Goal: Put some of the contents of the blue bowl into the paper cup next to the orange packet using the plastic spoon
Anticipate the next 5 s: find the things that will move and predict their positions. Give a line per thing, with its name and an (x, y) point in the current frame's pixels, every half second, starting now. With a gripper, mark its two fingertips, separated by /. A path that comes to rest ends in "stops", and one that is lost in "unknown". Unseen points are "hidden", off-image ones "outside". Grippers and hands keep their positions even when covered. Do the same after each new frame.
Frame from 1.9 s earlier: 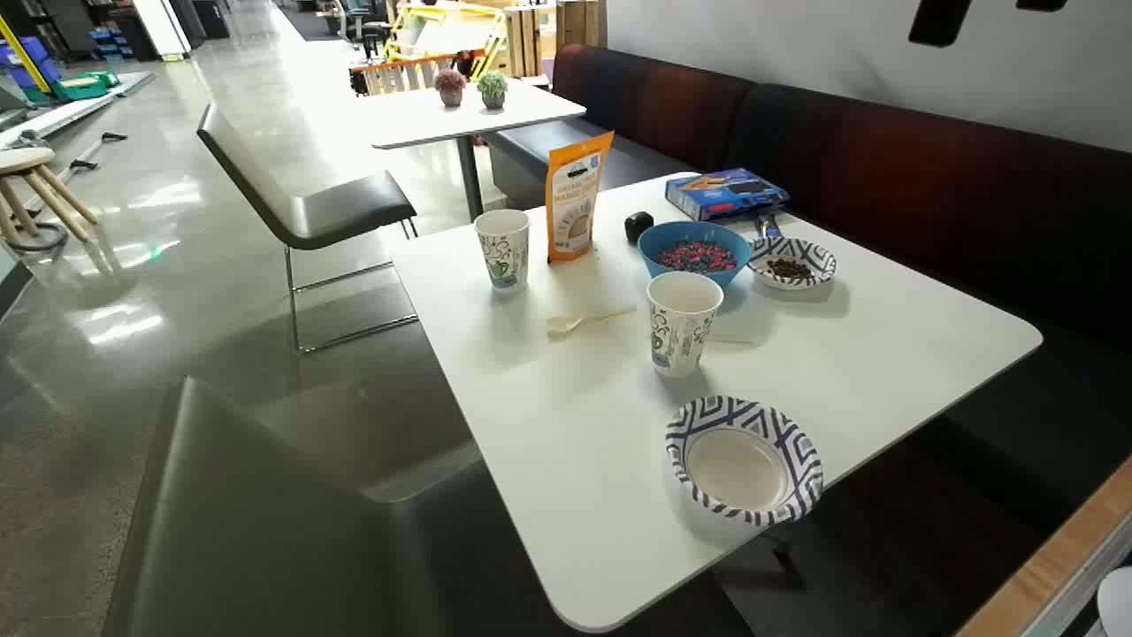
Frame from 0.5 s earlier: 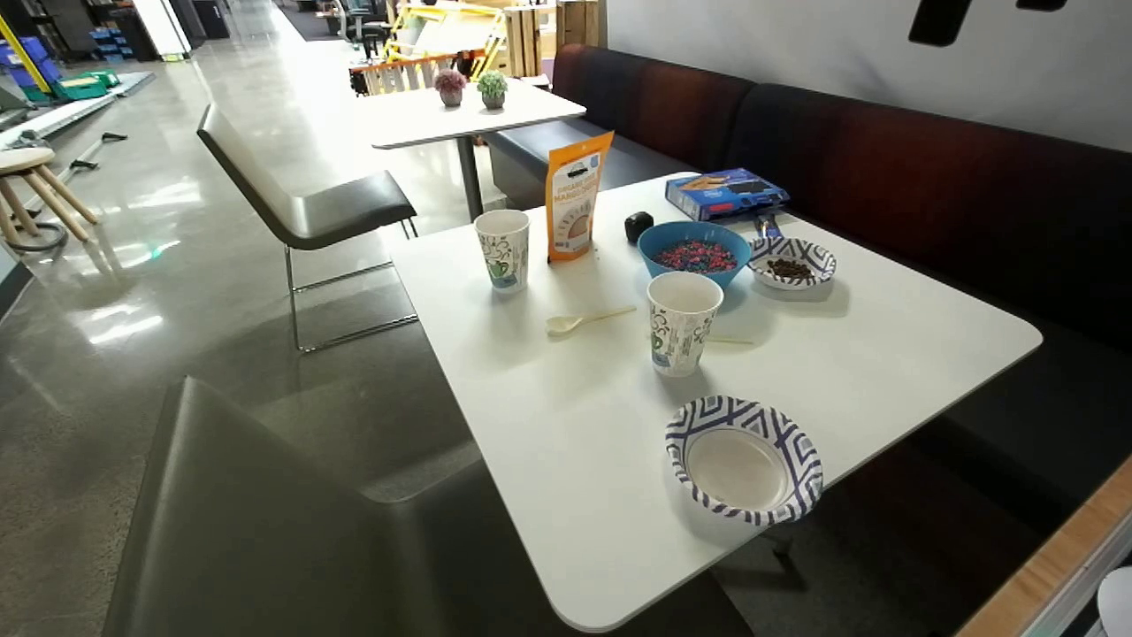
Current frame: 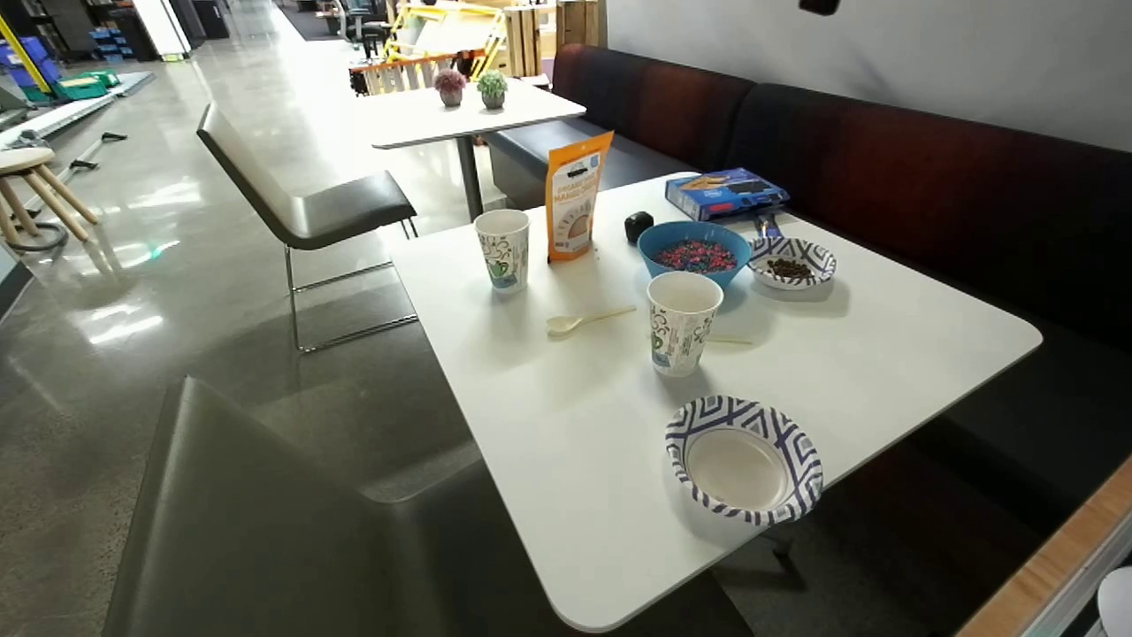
gripper: outside/(811, 18) (747, 101)/(683, 128) (672, 129)/(640, 171) (634, 172)/(632, 215) (617, 189)/(630, 229) (604, 202)/(617, 241) (592, 248)/(617, 281) (578, 273)/(612, 300) (576, 285)/(615, 308) (589, 307)/(617, 321) (584, 311)/(602, 321)

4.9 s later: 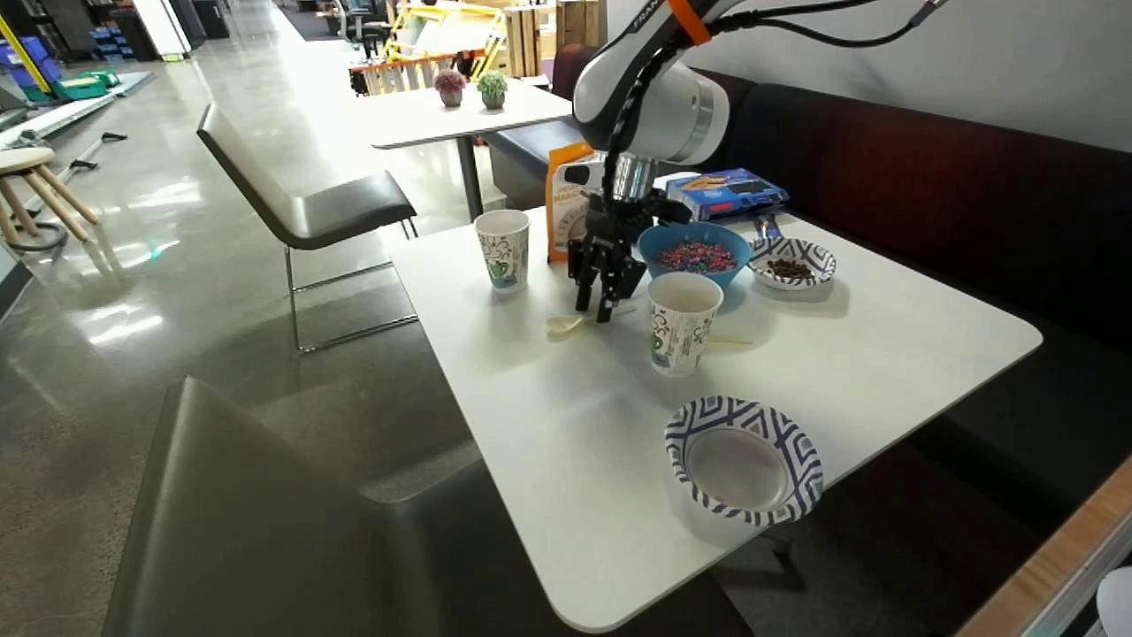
cream plastic spoon: (585, 318) (582, 314) (596, 278) (612, 242) (630, 234) (643, 214) (673, 187) (703, 205) (729, 221) (730, 224) (721, 241)
gripper: (584, 311)/(605, 322) (581, 314)/(587, 317) (574, 276)/(579, 279) (616, 239)/(617, 244) (634, 233)/(634, 238) (641, 219)/(641, 224) (680, 181)/(678, 185) (712, 204)/(710, 208) (732, 221)/(729, 225) (733, 224)/(728, 229) (729, 243)/(725, 247)

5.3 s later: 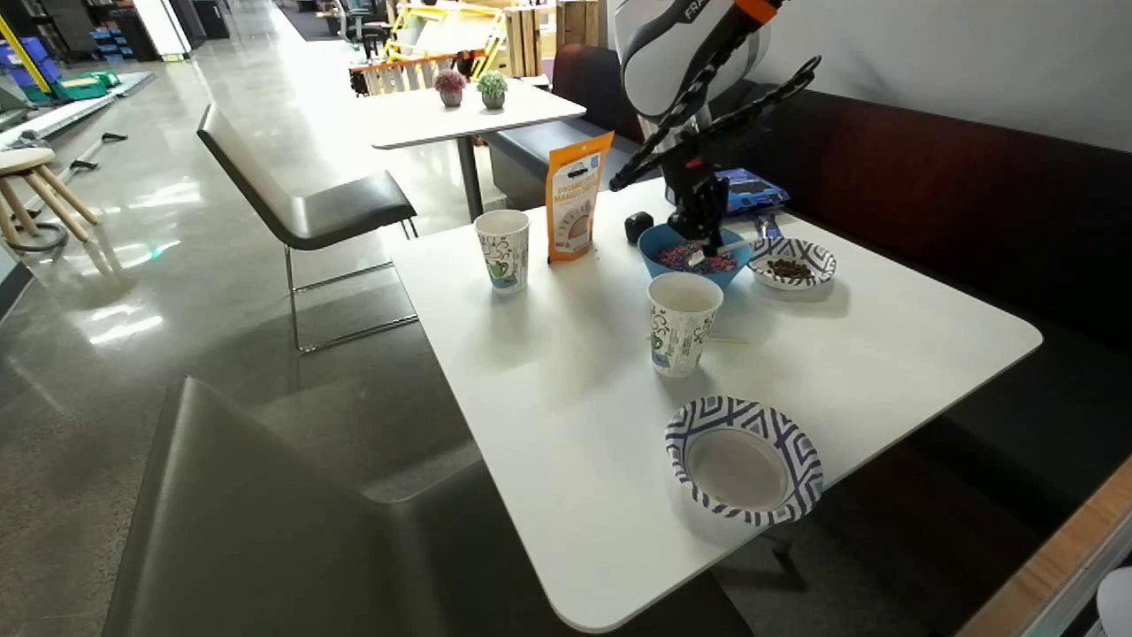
cream plastic spoon: (716, 250) (708, 255) (713, 257) (714, 250) (715, 242) (709, 227) (692, 196) (635, 176) (582, 166) (551, 186) (520, 206)
gripper: (717, 248)/(713, 253) (708, 254)/(704, 258) (711, 256)/(709, 258) (711, 254)/(709, 256) (715, 240)/(715, 242) (712, 228)/(713, 229) (695, 197)/(695, 199) (638, 175)/(636, 178) (583, 167)/(580, 170) (541, 188)/(537, 191) (520, 206)/(515, 209)

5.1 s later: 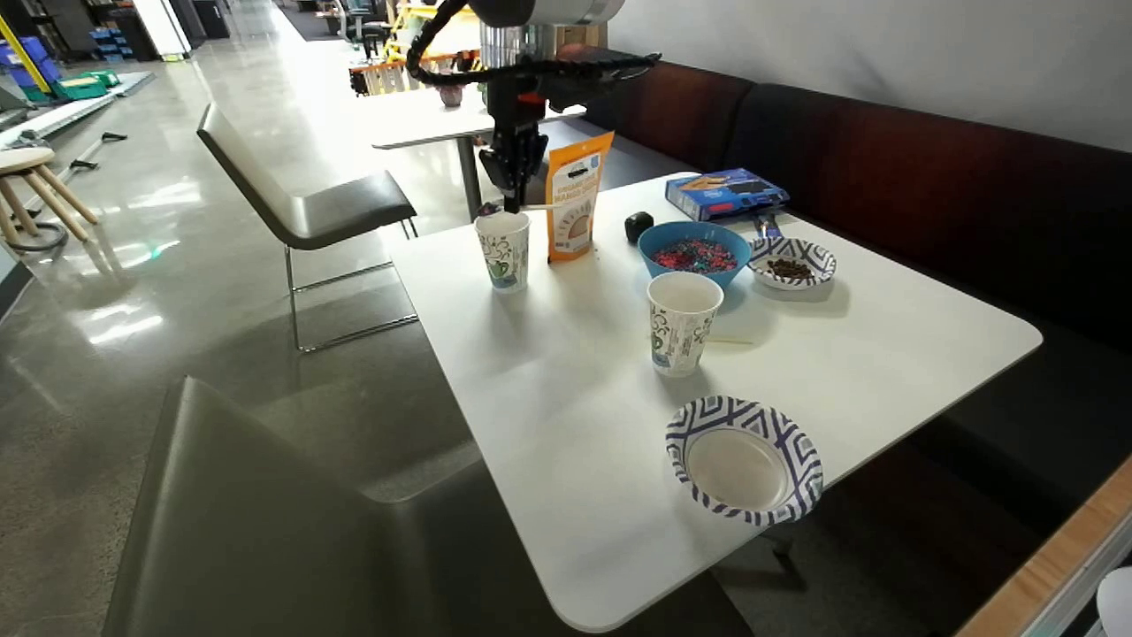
cream plastic spoon: (516, 209) (516, 207) (518, 205) (532, 207) (536, 201) (537, 196) (534, 196) (527, 194) (527, 182) (551, 164) (585, 189)
gripper: (519, 208)/(514, 211) (518, 206)/(514, 209) (520, 206)/(515, 209) (537, 205)/(532, 209) (539, 212)/(534, 217) (543, 189)/(539, 195) (528, 196)/(525, 203) (521, 189)/(518, 198) (522, 175)/(519, 184) (551, 147)/(546, 154) (582, 190)/(579, 195)

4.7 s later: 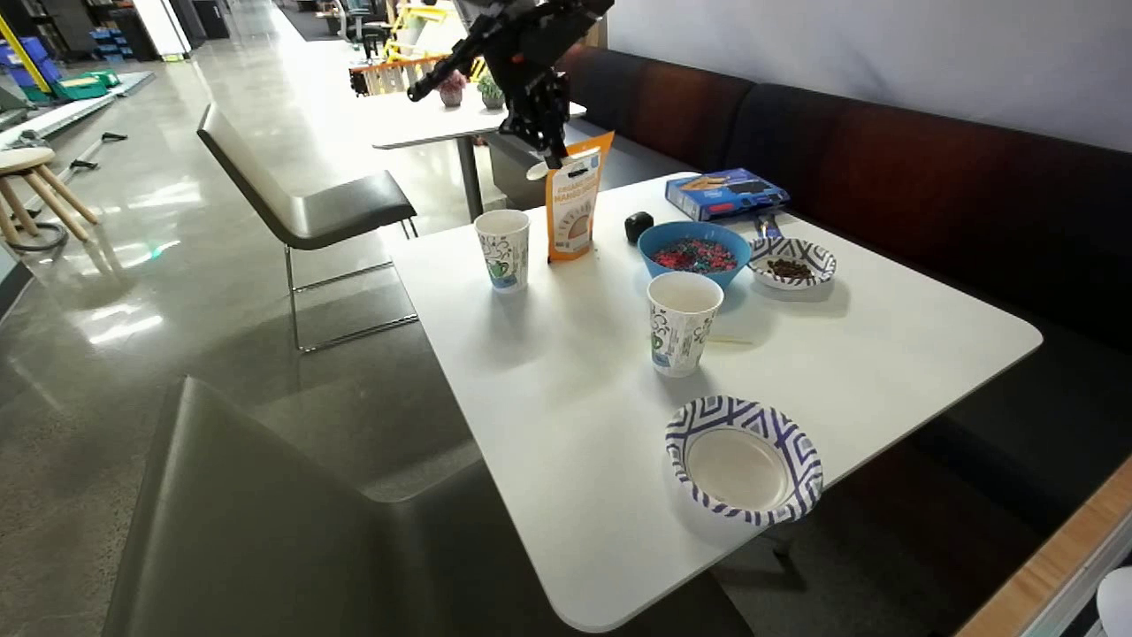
cream plastic spoon: (562, 161) (602, 211) (614, 215) (643, 216) (687, 224) (713, 225) (732, 226) (739, 229) (743, 237) (728, 246) (718, 253)
gripper: (563, 158)/(558, 164) (611, 213)/(607, 217) (618, 214)/(615, 219) (642, 212)/(639, 216) (689, 226)/(686, 229) (713, 220)/(709, 224) (738, 228)/(734, 232) (748, 226)/(744, 231) (747, 232)/(743, 237) (728, 243)/(724, 248) (721, 251)/(717, 256)

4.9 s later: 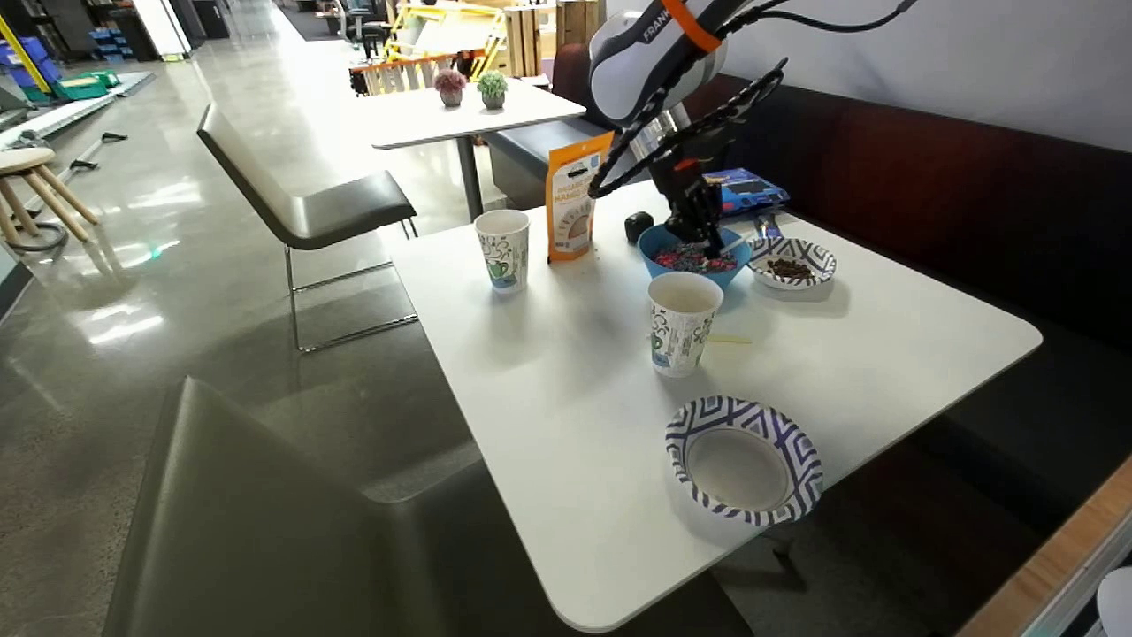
cream plastic spoon: (718, 253) (717, 255) (715, 257) (714, 258) (712, 256) (708, 250) (700, 241) (689, 229) (665, 216) (623, 196) (573, 170)
gripper: (720, 251)/(717, 255) (720, 254)/(718, 257) (716, 256)/(714, 258) (711, 258)/(711, 260) (709, 255)/(709, 257) (710, 250)/(710, 253) (700, 241)/(701, 244) (695, 231)/(695, 234) (665, 217)/(665, 220) (626, 196)/(626, 199) (574, 172)/(573, 175)

